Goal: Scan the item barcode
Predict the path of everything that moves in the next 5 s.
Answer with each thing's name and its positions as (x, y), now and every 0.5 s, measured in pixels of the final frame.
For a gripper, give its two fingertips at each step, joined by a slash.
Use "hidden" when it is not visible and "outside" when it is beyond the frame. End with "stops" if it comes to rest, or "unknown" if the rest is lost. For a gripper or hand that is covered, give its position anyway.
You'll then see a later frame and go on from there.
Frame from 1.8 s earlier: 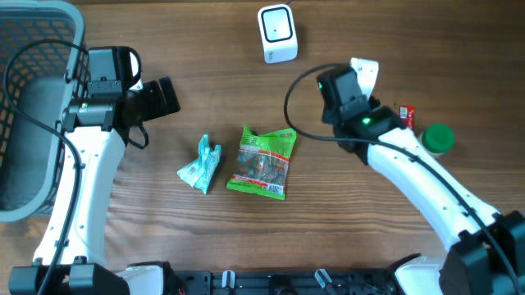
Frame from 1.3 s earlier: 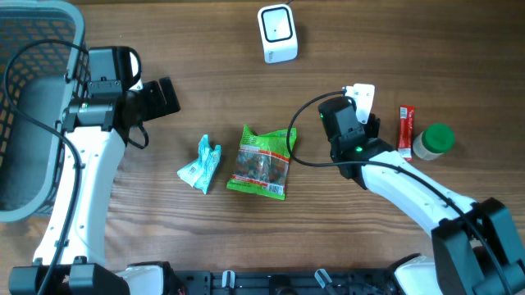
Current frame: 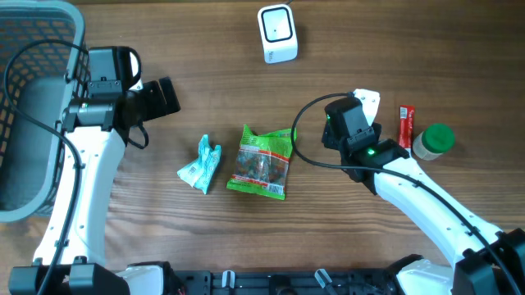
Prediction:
robot's right gripper: (333, 122)/(360, 128) (332, 127)/(362, 137) (327, 130)/(365, 137) (327, 130)/(365, 137) (327, 130)/(365, 137) (327, 130)/(365, 137) (327, 130)/(365, 137) (325, 123)/(363, 130) (331, 132)/(359, 140) (341, 135)/(344, 136) (339, 132)/(340, 132)

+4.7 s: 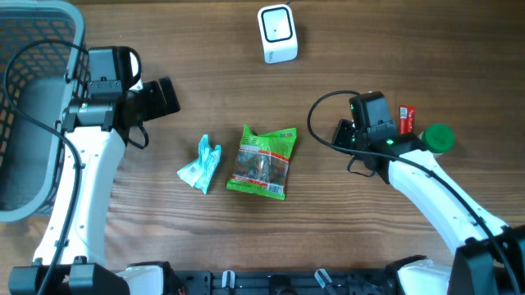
small pink packet: hidden hidden (349, 132) (339, 130) (325, 125) (325, 125) (325, 125) (332, 126) (350, 127) (368, 128) (379, 102)
robot's right gripper: (340, 135)/(344, 137) (341, 124)/(341, 124) (375, 128)/(375, 128) (348, 124)/(348, 124) (336, 120)/(342, 123) (334, 121)/(343, 127) (331, 122)/(340, 128) (332, 126)/(333, 126) (349, 125)/(351, 126) (378, 123)/(379, 124) (385, 82)/(386, 82)

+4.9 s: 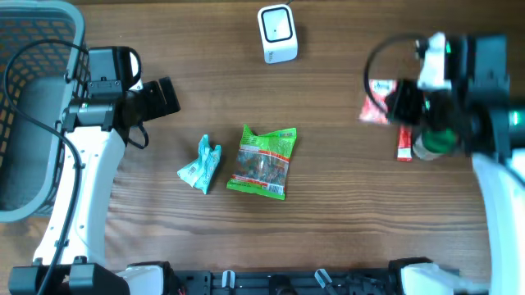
small pink packet: (379, 102) hidden hidden hidden (377, 114) (389, 120) hidden (397, 124) stops
green snack bag: (262, 162) (262, 162) (262, 162) (262, 162) (262, 162) (262, 162) (262, 162) (262, 162) (262, 163) (285, 167) (298, 170)
robot's right gripper: (388, 99)/(390, 99) (302, 24)/(304, 23) (288, 9)/(289, 8) (287, 25)/(289, 25) (375, 65)/(377, 65) (370, 118)/(407, 116) (339, 112)/(350, 113) (248, 150)/(277, 130) (259, 158)/(278, 132) (303, 149)/(338, 142) (295, 155)/(329, 152)

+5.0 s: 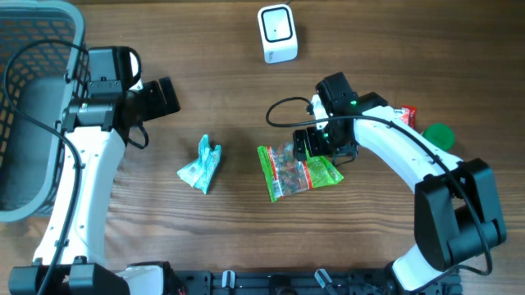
robot's left gripper: (130, 106)/(172, 94) (130, 106)/(172, 94) (130, 106)/(172, 94) (130, 105)/(172, 94) (119, 78)/(162, 67) (232, 126)/(232, 126) (268, 165)/(268, 165) (268, 163)/(268, 163) (273, 161)/(273, 161) (271, 164)/(271, 164) (263, 163)/(263, 163)
robot's right gripper: (295, 155)/(329, 152) (299, 157)/(322, 156) (300, 154)/(322, 152) (300, 155)/(322, 153) (301, 156)/(323, 154) (300, 158)/(323, 156) (303, 166)/(321, 166) (300, 167)/(318, 166) (298, 164)/(307, 165) (294, 160)/(308, 162) (294, 162)/(308, 164)

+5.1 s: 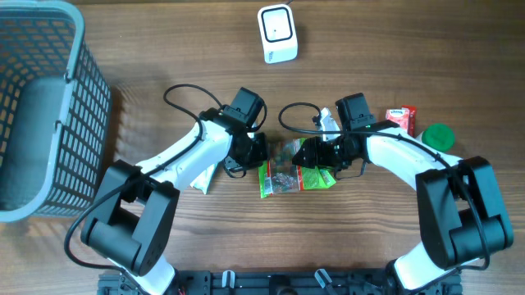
green snack bag: (295, 167) (296, 169) (295, 170) (295, 170) (298, 172) (296, 170) (290, 167) (289, 166) (300, 143) (315, 97) (316, 50)
robot's left gripper: (261, 163)/(261, 163) (265, 169)/(265, 169) (269, 160)/(269, 160) (270, 169)/(270, 169) (276, 170)/(276, 170) (277, 170)/(277, 170) (245, 131)/(245, 131) (178, 107)/(190, 101) (167, 118)/(201, 103) stops
robot's right gripper: (294, 162)/(308, 164) (293, 165)/(310, 168) (293, 166)/(310, 169) (293, 166)/(310, 169) (294, 172)/(311, 175) (288, 164)/(297, 166) (287, 163)/(287, 163) (285, 163)/(286, 163) (298, 144)/(298, 144) (321, 86)/(322, 86) (329, 57)/(329, 57)

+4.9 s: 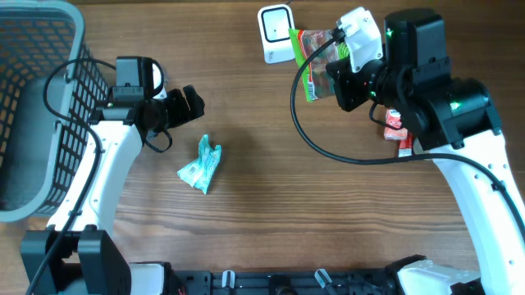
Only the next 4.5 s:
green snack bag: (322, 62) (294, 1) (279, 5) (278, 16) hidden hidden (380, 123) stops
robot's left gripper: (167, 118)/(201, 104) (167, 119)/(201, 104) (167, 119)/(201, 104) (167, 119)/(201, 104) (167, 119)/(201, 104) (167, 119)/(201, 104) (167, 119)/(201, 104) (167, 119)/(201, 104) (167, 116)/(202, 102) (181, 136)/(181, 136)
robot's right gripper: (329, 67)/(329, 67) outside outside (275, 7)/(275, 7) (294, 6)/(294, 6) (373, 93)/(374, 93) (368, 116)/(401, 115) (331, 91)/(357, 94) (301, 118)/(324, 118) (264, 129)/(288, 125)

